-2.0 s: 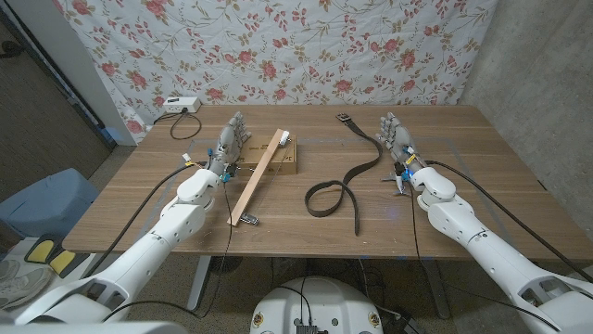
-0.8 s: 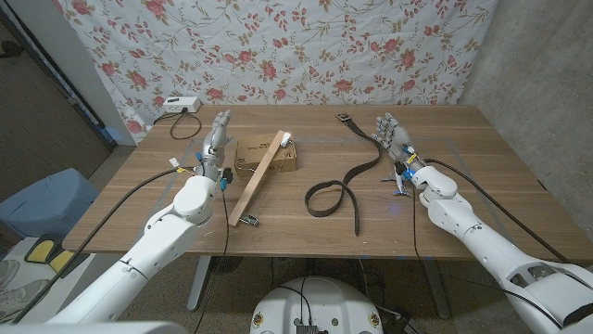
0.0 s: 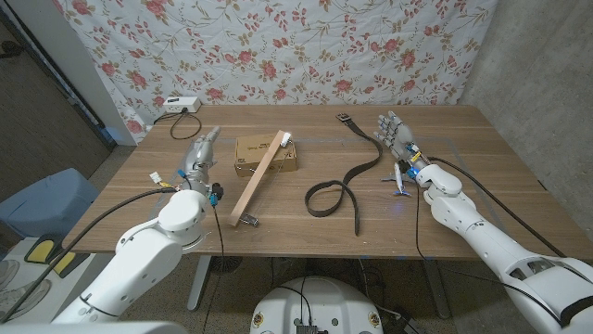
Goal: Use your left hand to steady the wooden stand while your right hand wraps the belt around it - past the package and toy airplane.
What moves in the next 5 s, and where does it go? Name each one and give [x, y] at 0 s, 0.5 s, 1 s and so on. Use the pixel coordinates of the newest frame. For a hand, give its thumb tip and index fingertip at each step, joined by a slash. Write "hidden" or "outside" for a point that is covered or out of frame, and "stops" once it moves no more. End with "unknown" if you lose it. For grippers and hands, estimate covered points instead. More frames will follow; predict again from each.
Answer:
left robot hand: [218, 128]/[204, 137] [213, 142]/[206, 154] [217, 156]/[214, 167] [226, 160]/[226, 170] [236, 162]/[238, 170] [246, 163]/[250, 170] [256, 169]/[258, 173] [258, 180]/[258, 176] [263, 180]/[262, 184] [268, 181]/[274, 186] [267, 183]/[278, 185]
right robot hand: [391, 112]/[381, 117] [392, 111]/[382, 116] [390, 112]/[381, 117] [396, 114]/[387, 118] [403, 116]/[394, 120] [410, 118]/[401, 122] [416, 120]/[406, 123] [419, 118]/[409, 122] [427, 120]/[417, 122] [433, 120]/[423, 122] [434, 120]/[424, 122]

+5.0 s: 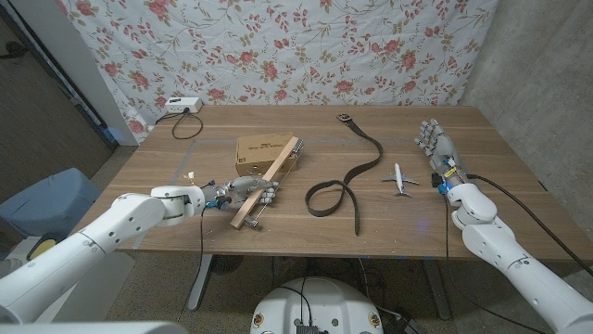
wooden clip hanger: [266, 183] [259, 148] [272, 128] [279, 119] [284, 117] [287, 116] stops
left robot hand: [267, 183]/[278, 185] [259, 152]/[266, 157] [272, 134]/[269, 134] [280, 125]/[275, 119] [283, 124]/[278, 114] [284, 124]/[279, 109] stops
right robot hand: [434, 120]/[424, 122] [425, 120]/[417, 123] [410, 125]/[411, 130] [398, 134]/[399, 132] [385, 148]/[386, 142] [371, 162]/[373, 154] [360, 174]/[363, 164] [354, 183]/[356, 171] [350, 190]/[351, 177] [349, 193]/[349, 181] [350, 184]/[347, 177]

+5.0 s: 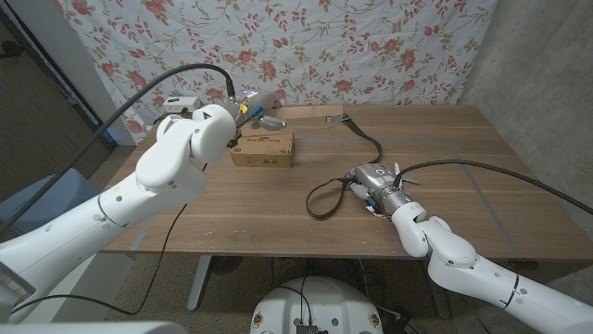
wooden clip hanger: [290, 114] [288, 116] [290, 117] [296, 117] [301, 118] [304, 120] [308, 122] [310, 122] [312, 119] [314, 113] [315, 104]
dark belt with buckle: [348, 174] [350, 167] [357, 154] [363, 135] [360, 114] [353, 103] [347, 92] [343, 83] [343, 79] [350, 83] [361, 90]
left robot hand: [285, 124]/[280, 105] [284, 125]/[280, 107] [287, 127]/[282, 108] [292, 127]/[287, 108] [296, 128]/[293, 109] [300, 129]/[296, 111] [303, 131]/[300, 113] [303, 132]/[301, 113] [304, 130]/[299, 111] [304, 124]/[299, 105] [303, 118]/[297, 99]
right robot hand: [350, 184]/[347, 177] [359, 161]/[356, 153] [377, 129]/[374, 120] [380, 98]/[380, 86] [369, 68]/[369, 56] [357, 39]/[356, 32] [344, 11]/[343, 9] [334, 0]/[333, 0] [330, 4]/[328, 0] [338, 22]/[334, 15] [358, 46]/[354, 40]

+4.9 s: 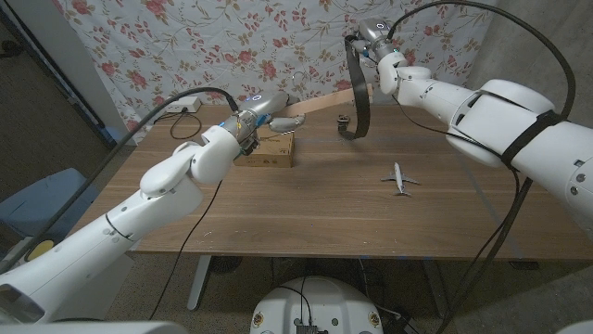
wooden clip hanger: [316, 107] [313, 96] [314, 87] [316, 80] [318, 74] [319, 73] [321, 74] [322, 70] [324, 70] [327, 75] [330, 81]
dark belt with buckle: [359, 89] [369, 96] [369, 87] [357, 88] [346, 88] [344, 92] [347, 100] [351, 113] [357, 118] [365, 119] [374, 111]
left robot hand: [303, 120]/[298, 100] [303, 109]/[294, 92] [304, 102]/[296, 84] [306, 97]/[297, 80] [308, 92]/[298, 76] [309, 90]/[299, 74] [310, 89]/[302, 71] [312, 83]/[304, 67] [315, 82]/[308, 65] [318, 87]/[312, 69] [321, 93]/[315, 74]
right robot hand: [354, 44]/[350, 37] [372, 56]/[368, 49] [376, 44]/[370, 36] [366, 49]/[362, 41] [356, 55]/[354, 46] [354, 78]/[348, 71] [371, 115]/[370, 108] [373, 155]/[378, 146] [375, 168]/[381, 161] [387, 152]/[385, 147] [405, 121]/[399, 116]

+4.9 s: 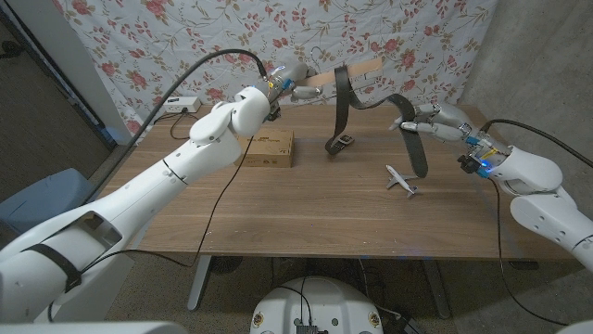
wooden clip hanger: [329, 80] [332, 84] [336, 87] [344, 88] [353, 90] [359, 97] [361, 102] [361, 104] [363, 105] [365, 101] [365, 94]
dark belt with buckle: [372, 113] [381, 104] [398, 97] [427, 94] [443, 85] [402, 101] [370, 113] [370, 85] [368, 70] [368, 83] [370, 98]
left robot hand: [321, 92]/[314, 73] [323, 96]/[316, 77] [327, 98]/[321, 80] [334, 97]/[329, 80] [343, 97]/[339, 82] [349, 105]/[347, 86] [351, 109]/[351, 91] [350, 112]/[351, 93] [351, 112]/[351, 94] [351, 108]/[350, 90] [350, 102]/[348, 83]
right robot hand: [402, 125]/[397, 121] [417, 106]/[407, 96] [443, 93]/[430, 79] [492, 89]/[475, 69] [512, 58]/[494, 43] [442, 58]/[435, 52] [379, 89]/[375, 84] [382, 33]/[376, 32] [378, 0]/[372, 0] [374, 14]/[368, 12] [387, 40]/[383, 36]

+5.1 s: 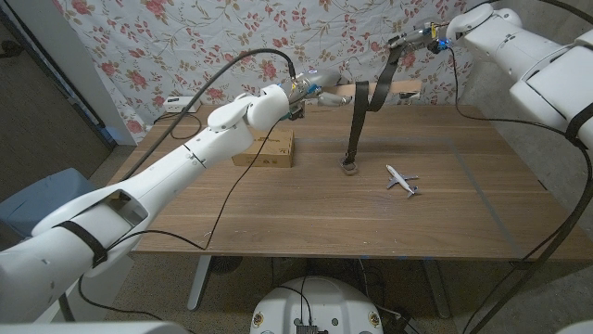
wooden clip hanger: [365, 92] [363, 79] [360, 72] [359, 72] [360, 72] [362, 74] [363, 75] [366, 79] [368, 84] [366, 86] [362, 89]
dark belt with buckle: [371, 99] [370, 96] [373, 91] [378, 98] [381, 102] [383, 105] [386, 108] [386, 103] [385, 92] [383, 83] [379, 81]
left robot hand: [350, 100]/[347, 82] [347, 91]/[342, 72] [344, 85]/[338, 67] [343, 84]/[338, 66] [344, 84]/[339, 67] [346, 86]/[342, 69] [348, 88]/[344, 71] [351, 91]/[346, 74] [353, 96]/[349, 78] [353, 98]/[349, 81] [353, 101]/[349, 83]
right robot hand: [393, 45]/[389, 42] [405, 83]/[399, 79] [410, 106]/[408, 112] [415, 130]/[411, 137] [416, 136]/[412, 140] [413, 132]/[411, 130] [410, 127]/[410, 120] [410, 104]/[410, 95] [412, 68]/[410, 60] [402, 46]/[398, 40] [391, 35]/[384, 37]

